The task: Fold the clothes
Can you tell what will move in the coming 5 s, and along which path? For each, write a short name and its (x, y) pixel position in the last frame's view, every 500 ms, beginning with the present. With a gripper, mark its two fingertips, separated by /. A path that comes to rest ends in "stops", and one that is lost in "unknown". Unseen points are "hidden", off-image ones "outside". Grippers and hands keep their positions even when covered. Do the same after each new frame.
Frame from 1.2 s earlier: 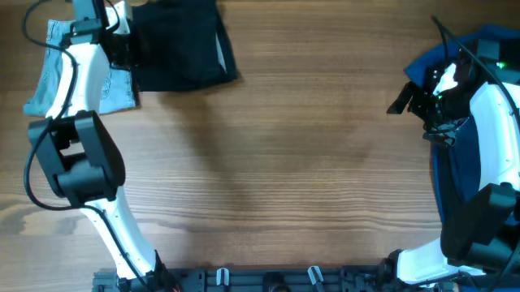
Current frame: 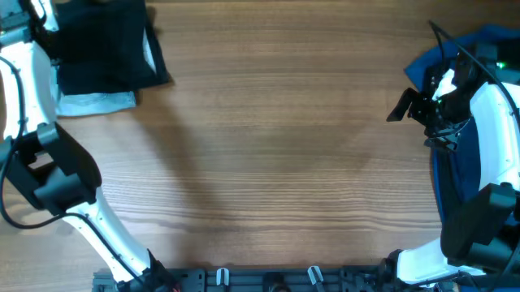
folded black shorts: (106, 46) (87, 61) stops
robot's left gripper: (70, 46)/(71, 45) (28, 61)/(53, 50) (45, 41)/(46, 40) (80, 39)/(80, 39) (39, 8)/(39, 8) (50, 57)/(50, 57) outside (92, 18)/(96, 14) (67, 54)/(104, 27) (100, 142)/(151, 139) (136, 147)/(174, 139)
robot's right gripper: (390, 119)/(424, 142) (390, 120)/(424, 142) (390, 122)/(424, 145) (389, 124)/(424, 147) (389, 127)/(423, 150) (389, 128)/(423, 151) (389, 128)/(423, 151) (388, 129)/(423, 152) (385, 128)/(423, 150) (387, 163)/(433, 174) (428, 143)/(472, 167)

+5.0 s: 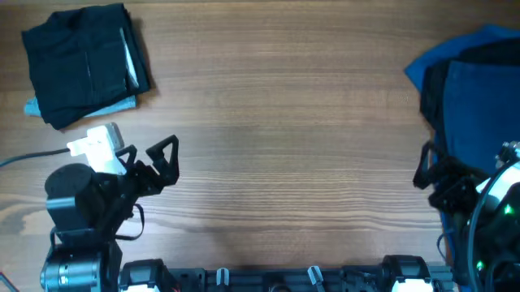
robot's left gripper: (136, 147)/(174, 139) (136, 147)/(175, 138) (136, 147)/(175, 138) (137, 147)/(175, 138) (137, 147)/(175, 138) (137, 147)/(175, 138) (143, 156)/(181, 148) (162, 157)/(200, 166) (157, 152)/(199, 164) stops
robot's right gripper: (428, 143)/(472, 167) (434, 137)/(476, 163) (416, 145)/(459, 165) (374, 148)/(413, 145) (373, 147)/(414, 144) (371, 149)/(411, 148) stops

